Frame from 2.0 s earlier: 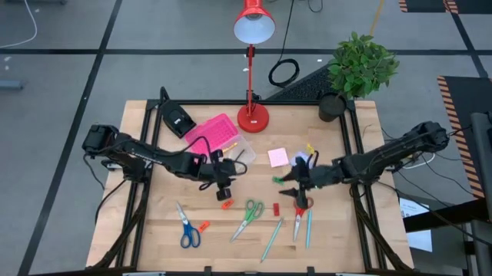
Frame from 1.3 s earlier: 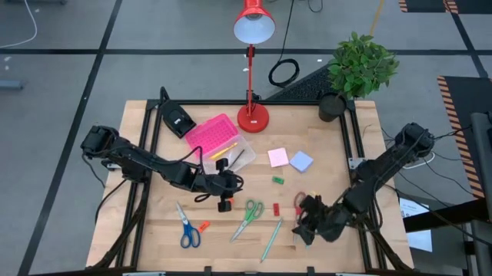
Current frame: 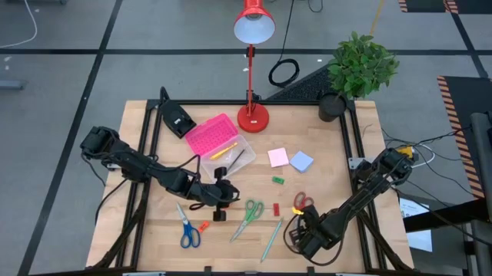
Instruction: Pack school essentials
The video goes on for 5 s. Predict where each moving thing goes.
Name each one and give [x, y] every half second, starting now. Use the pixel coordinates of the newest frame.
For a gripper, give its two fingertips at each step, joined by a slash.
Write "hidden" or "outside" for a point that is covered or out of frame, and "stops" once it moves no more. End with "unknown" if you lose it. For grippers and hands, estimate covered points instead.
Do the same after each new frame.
light blue pen: hidden hidden hidden hidden hidden hidden hidden [295, 213] [295, 205] [292, 202] [289, 205]
robot's left gripper: [240, 192]/[240, 199] [245, 188]/[245, 195] [244, 188]/[244, 195] [246, 181]/[246, 188] [253, 178]/[253, 185] [260, 188]/[259, 195] [267, 178]/[262, 193] [271, 165]/[269, 179] [264, 191]/[259, 208] [275, 189]/[272, 207] [276, 196]/[273, 212]
robot's right gripper: [305, 233]/[315, 229] [311, 233]/[316, 231] [314, 228]/[315, 228] [315, 225]/[316, 225] [314, 230]/[315, 229] [301, 219]/[302, 218] [295, 218]/[296, 217] [295, 213]/[296, 212] [294, 205]/[294, 204] [292, 203]/[292, 201] [288, 207]/[289, 205]

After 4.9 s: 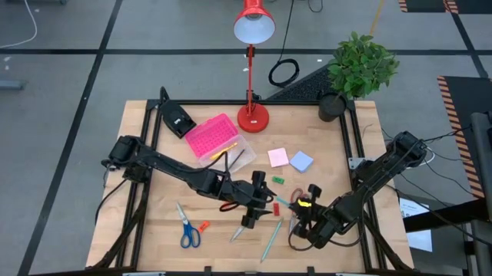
light blue pen: [289, 205] [288, 205] [287, 204] [286, 204] [284, 204] [282, 203] [279, 203] [270, 195] [252, 175] [236, 159] [218, 145]
robot's left gripper: [276, 196]/[273, 212] [276, 197]/[273, 212] [277, 199]/[273, 215] [278, 194]/[275, 209] [278, 198]/[276, 208] [278, 200]/[277, 204] [277, 201]/[276, 204] [271, 194]/[270, 197] [255, 172]/[255, 175] [235, 156]/[236, 160] [218, 144]/[219, 147]
robot's right gripper: [289, 206]/[289, 205] [288, 205]/[288, 204] [287, 204]/[287, 203] [284, 206]/[284, 205] [283, 204]/[284, 203] [283, 204]/[283, 202] [281, 206]/[283, 202] [283, 213]/[287, 199] [287, 214]/[290, 202] [280, 199]/[283, 188] [272, 183]/[276, 173]

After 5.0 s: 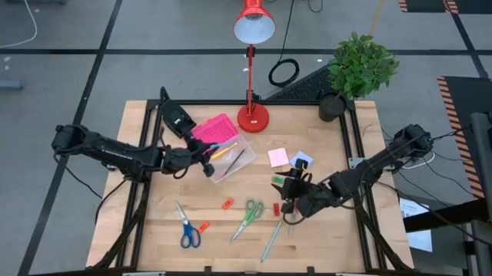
light blue pen: [218, 145] [216, 146] [218, 148] [220, 151] [223, 158] [226, 162] stops
robot's left gripper: [218, 144]/[219, 147] [215, 146]/[216, 149] [219, 150]/[221, 152] [220, 152]/[221, 154] [218, 152]/[222, 159] [219, 149]/[222, 156] [210, 146]/[212, 152] [208, 149]/[210, 155] [209, 152]/[211, 159] [221, 168]/[221, 176] [226, 177]/[226, 184]
robot's right gripper: [272, 183]/[276, 173] [271, 182]/[274, 172] [268, 182]/[271, 172] [268, 183]/[271, 172] [268, 183]/[271, 173] [267, 187]/[270, 177] [269, 197]/[271, 187] [279, 216]/[281, 206] [283, 220]/[285, 211] [282, 229]/[283, 219] [279, 240]/[276, 230]

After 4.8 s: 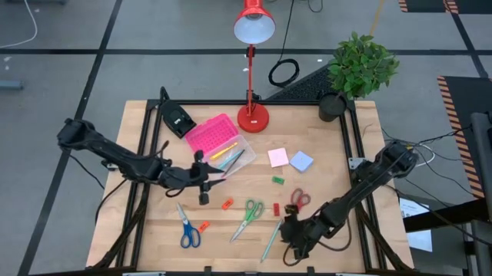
mint green pen: [271, 240] [271, 239] [270, 237] [269, 236] [262, 219] [252, 192] [257, 177] [261, 166] stops
robot's left gripper: [225, 173]/[226, 180] [224, 181]/[225, 188] [225, 178]/[226, 186] [225, 178]/[226, 186] [225, 176]/[226, 183] [228, 170]/[228, 178] [229, 169]/[230, 177] [242, 173]/[242, 183] [263, 161]/[267, 177] [266, 165]/[268, 175] [268, 171]/[268, 174]
robot's right gripper: [281, 241]/[279, 231] [276, 236]/[273, 228] [276, 237]/[274, 234] [274, 233]/[274, 233] [266, 216]/[266, 215] [258, 190]/[258, 189] [256, 174]/[256, 173] [262, 166]/[262, 165] stops

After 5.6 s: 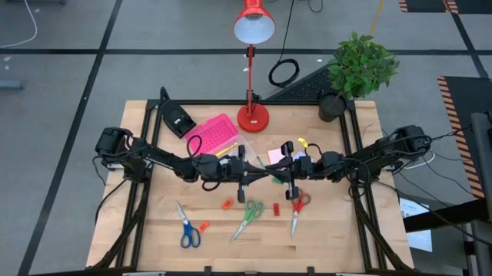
mint green pen: [264, 167] [263, 167] [263, 167] [256, 168] [223, 153] [230, 150] hidden hidden hidden hidden hidden
robot's left gripper: [269, 175]/[269, 175] [269, 176]/[269, 177] [269, 174]/[269, 176] [258, 171]/[258, 171] [225, 154]/[225, 154] [229, 156]/[229, 157] [227, 163]/[227, 164] [221, 167]/[222, 168] [219, 170]/[220, 171] [216, 170]/[219, 174] [230, 157]/[232, 162]
robot's right gripper: [264, 167]/[264, 167] [264, 168]/[264, 167] [264, 168]/[264, 167] [262, 167]/[263, 158] [272, 164]/[274, 151] [276, 164]/[278, 152] stops

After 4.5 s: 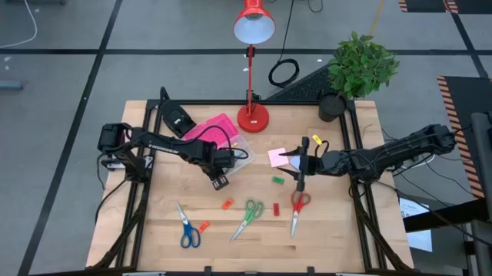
red-handled scissors: [298, 211] [298, 211] [298, 211] [298, 211] [298, 211] [298, 211] [298, 211] [299, 208] [299, 205] [299, 203] [301, 201]
robot's left gripper: [216, 170]/[219, 174] [230, 157]/[232, 162] [235, 147]/[236, 152] [231, 147]/[233, 153] [231, 156]/[232, 162] [235, 175]/[236, 182] [239, 194]/[240, 201] [246, 182]/[246, 189] [249, 172]/[249, 179] stops
robot's right gripper: [277, 166]/[279, 154] [278, 167]/[279, 155] [278, 161]/[280, 149] [277, 165]/[279, 154] [275, 181]/[277, 171] [290, 206]/[292, 197] [296, 206]/[300, 199] [301, 201]/[307, 194] [295, 195]/[299, 187] [294, 198]/[299, 190] [294, 192]/[300, 186]

